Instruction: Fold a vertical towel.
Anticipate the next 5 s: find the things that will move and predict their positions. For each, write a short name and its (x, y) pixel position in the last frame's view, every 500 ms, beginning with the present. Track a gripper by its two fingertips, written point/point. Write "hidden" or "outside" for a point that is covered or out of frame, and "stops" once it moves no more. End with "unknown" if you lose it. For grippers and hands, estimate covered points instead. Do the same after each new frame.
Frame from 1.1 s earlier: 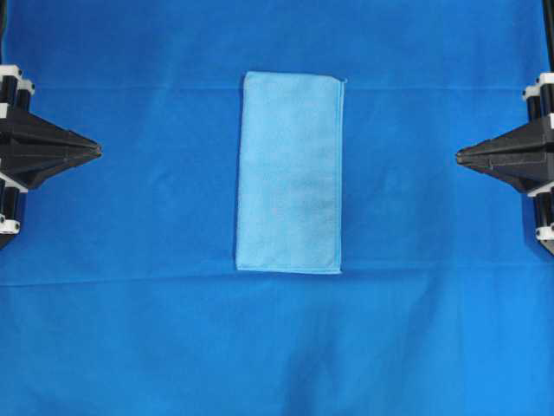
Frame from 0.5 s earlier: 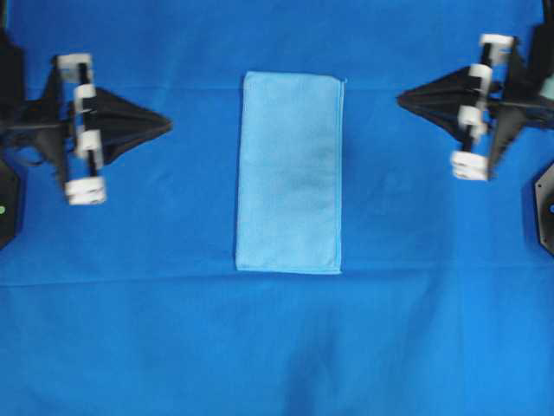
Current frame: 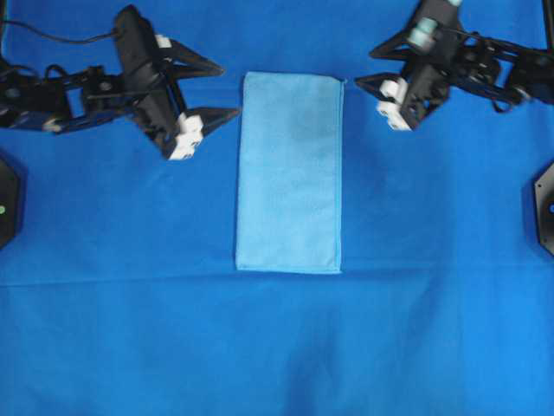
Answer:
light blue towel: (290, 173) (290, 173) (292, 170) (293, 162) (293, 134) (294, 143) (294, 158) (293, 179) stops
robot's left gripper: (222, 67)/(241, 115) (239, 62)/(260, 100) (255, 79)/(259, 86) (256, 77)/(259, 83) (257, 39)/(261, 45) (255, 49)/(259, 55) (249, 101)/(252, 108) (247, 177)/(248, 184) (257, 192)/(258, 200) (259, 189)/(261, 214) (251, 227)/(248, 271)
robot's right gripper: (350, 89)/(374, 47) (326, 99)/(347, 61) (333, 86)/(340, 73) (331, 82)/(338, 69) (334, 52)/(342, 39) (335, 42)/(343, 27) (335, 101)/(340, 84) (336, 171)/(339, 155) (334, 186)/(337, 170) (331, 209)/(336, 169) (343, 258)/(343, 212)

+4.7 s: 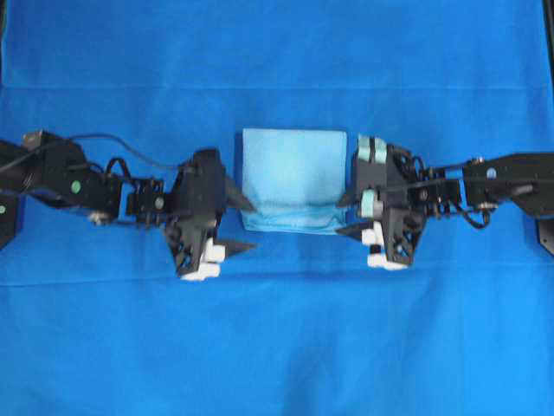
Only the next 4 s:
robot's left gripper: (256, 203)/(257, 246) (245, 225)/(240, 272) (215, 192)/(208, 246) (133, 146)/(124, 207) (77, 148)/(70, 203) (75, 152)/(68, 205) stops
robot's right gripper: (336, 239)/(338, 194) (344, 255)/(343, 206) (379, 236)/(374, 178) (464, 194)/(460, 128) (491, 173)/(496, 117) (486, 176)/(491, 122) stops

